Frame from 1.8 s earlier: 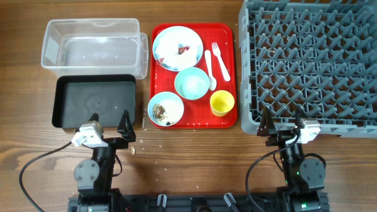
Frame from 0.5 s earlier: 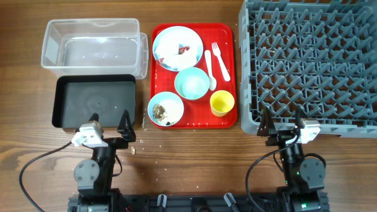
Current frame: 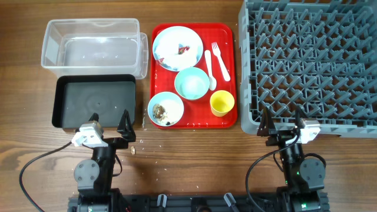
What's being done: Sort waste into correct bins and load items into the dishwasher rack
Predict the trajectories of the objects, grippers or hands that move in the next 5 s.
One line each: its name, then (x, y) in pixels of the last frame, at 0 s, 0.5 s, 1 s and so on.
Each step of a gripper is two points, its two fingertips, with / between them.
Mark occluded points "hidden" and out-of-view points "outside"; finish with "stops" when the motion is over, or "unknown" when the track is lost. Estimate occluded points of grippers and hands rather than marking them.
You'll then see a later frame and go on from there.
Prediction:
crumpled white napkin: (170, 47) (170, 47) (170, 47) (170, 47) (170, 47) (170, 47) (170, 54) (171, 60) (148, 52) (109, 36) (92, 38)
crumpled white napkin: (181, 59) (181, 59) (181, 59) (181, 59) (181, 59) (181, 59) (182, 60) (182, 58) (157, 47) (117, 31) (109, 34)
red wrapper: (179, 52) (179, 52) (179, 52) (179, 52) (179, 52) (179, 52) (180, 53) (184, 54) (161, 44) (118, 26) (103, 29)
robot's left gripper: (97, 114)/(125, 111) (97, 114)/(125, 111) (95, 112)/(124, 109) (91, 101)/(125, 107) (92, 48)/(128, 56) (146, 9)/(173, 19) (164, 38)/(184, 51) (168, 50)/(178, 56) (173, 46)/(173, 46) (107, 5)/(107, 5) (81, 48)/(99, 41)
robot's right gripper: (267, 106)/(296, 106) (268, 105)/(298, 105) (270, 103)/(301, 100) (268, 103)/(307, 92) (253, 60)/(290, 39) (246, 57)/(278, 39) (239, 75)/(267, 59) stops

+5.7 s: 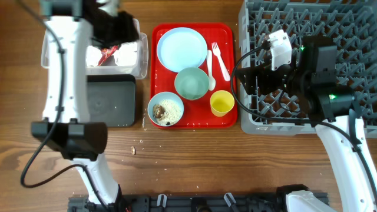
light blue bowl: (166, 109) (165, 109) (165, 110) (165, 110) (147, 91) (104, 92) (92, 87) (93, 81) (95, 76) (98, 71) (107, 66)
rice and food scraps: (165, 112) (165, 112) (165, 113) (166, 114) (150, 94) (103, 97) (90, 101) (91, 102) (93, 103) stops
robot's left gripper: (122, 44)/(141, 40) (171, 92)/(185, 92) (176, 107)/(185, 107) (181, 111)/(181, 111) (169, 88)/(169, 88) (111, 83)/(111, 83) (93, 82)/(93, 82) (91, 69)/(91, 69) (88, 65)/(88, 65) (93, 63)/(93, 63) (112, 60)/(112, 60)

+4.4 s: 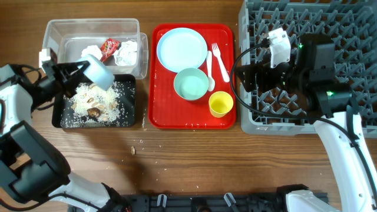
light blue bowl: (97, 72) (105, 66) (110, 63) (131, 77) (161, 98) (171, 110) stops
yellow cup: (221, 104) (221, 104) (221, 104) (221, 104) (221, 104) (221, 104) (221, 105) (222, 106) (201, 77) (187, 57) (203, 63)
robot's left gripper: (90, 63)/(90, 63) (115, 62)/(115, 61) (104, 57)/(104, 57) (115, 58)/(115, 58) (177, 96)/(177, 96) (183, 111)/(193, 112) (197, 86)/(210, 88) (209, 100)/(215, 101) (199, 80)/(199, 80) (179, 60)/(179, 60) (182, 62)/(182, 62)
robot's right gripper: (237, 70)/(264, 59) (237, 70)/(264, 59) (237, 70)/(264, 59) (237, 70)/(264, 60) (237, 70)/(264, 59) (237, 70)/(264, 60) (237, 70)/(264, 60) (237, 70)/(264, 60) (228, 62)/(251, 54) (215, 60)/(225, 47) (192, 71)/(196, 60)

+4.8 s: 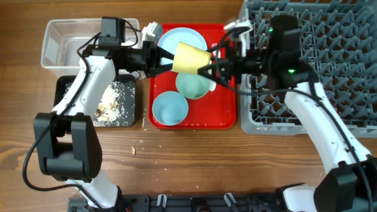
light blue bowl: (170, 109) (170, 109) (170, 109) (170, 109) (170, 109) (170, 109) (170, 110) (170, 110) (169, 111) (214, 72) hidden
yellow cup: (191, 58) (222, 70) (253, 81) (277, 96) (266, 109) (264, 113) hidden hidden hidden (264, 113) (264, 113)
robot's left gripper: (182, 62)/(182, 62) (182, 62)/(182, 61) (180, 62)/(182, 59) (158, 73)/(164, 70) (156, 74)/(162, 71) (158, 77)/(163, 75) (174, 94)/(179, 94) (125, 79)/(133, 77) (95, 83)/(122, 72) stops
robot's right gripper: (197, 71)/(202, 56) (191, 68)/(195, 58) (241, 56)/(250, 57) (276, 97)/(295, 102) (259, 103)/(281, 107) (253, 78)/(276, 81) (231, 67)/(252, 68) (183, 103)/(199, 103) (187, 115)/(187, 115) (210, 83)/(210, 83) (292, 23)/(292, 23)

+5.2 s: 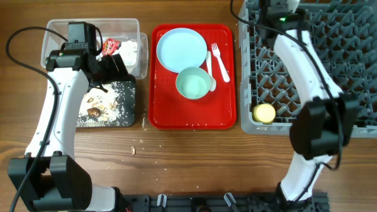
mint green bowl: (193, 83) (193, 83) (193, 83) (193, 83) (191, 86) (221, 69) (272, 42) (280, 43) (282, 47) (284, 49) (286, 49)
robot's right gripper: (295, 12)/(295, 12) (288, 13)/(289, 13) (263, 33)/(276, 30) (225, 50)/(244, 47) (199, 88)/(211, 86) (217, 85)/(218, 85) (315, 49)/(316, 49) (303, 48)/(303, 48) (287, 47)/(288, 47) (297, 39)/(297, 39) (285, 46)/(285, 46)

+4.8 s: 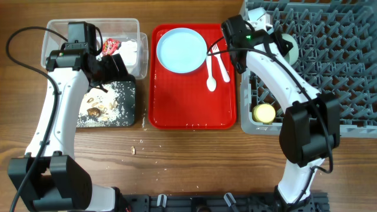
light blue bowl: (260, 24) (262, 20) (263, 15) (265, 11) (261, 16) (256, 22) (254, 25) stops
mint green bowl: (286, 49) hidden hidden hidden hidden hidden (259, 70) stops
yellow cup: (264, 113) (255, 106) (247, 98) (238, 91) (245, 100) (251, 108) (255, 112) stops
red tray: (193, 76) (188, 75) (184, 74) (180, 72) (180, 72) (180, 72) (180, 72) (181, 73) (186, 75) (188, 76) (190, 76)
white plastic fork: (221, 62) (218, 62) (215, 63) (212, 63) (212, 63) (212, 63) (212, 63) hidden (218, 62) stops
white plastic spoon: (210, 71) (207, 71) (204, 71) (200, 71) (200, 71) (200, 71) (200, 71) (201, 71) (206, 72) (208, 72) (211, 72)
robot's right gripper: (291, 44)/(292, 44) (278, 52)/(279, 52) (243, 74)/(246, 73) (209, 62)/(237, 55) (200, 86)/(220, 88) (214, 95)/(236, 97) (202, 86)/(221, 85) (198, 100)/(215, 96) (211, 109)/(229, 104) (195, 56)/(212, 55) (197, 60)/(204, 62)

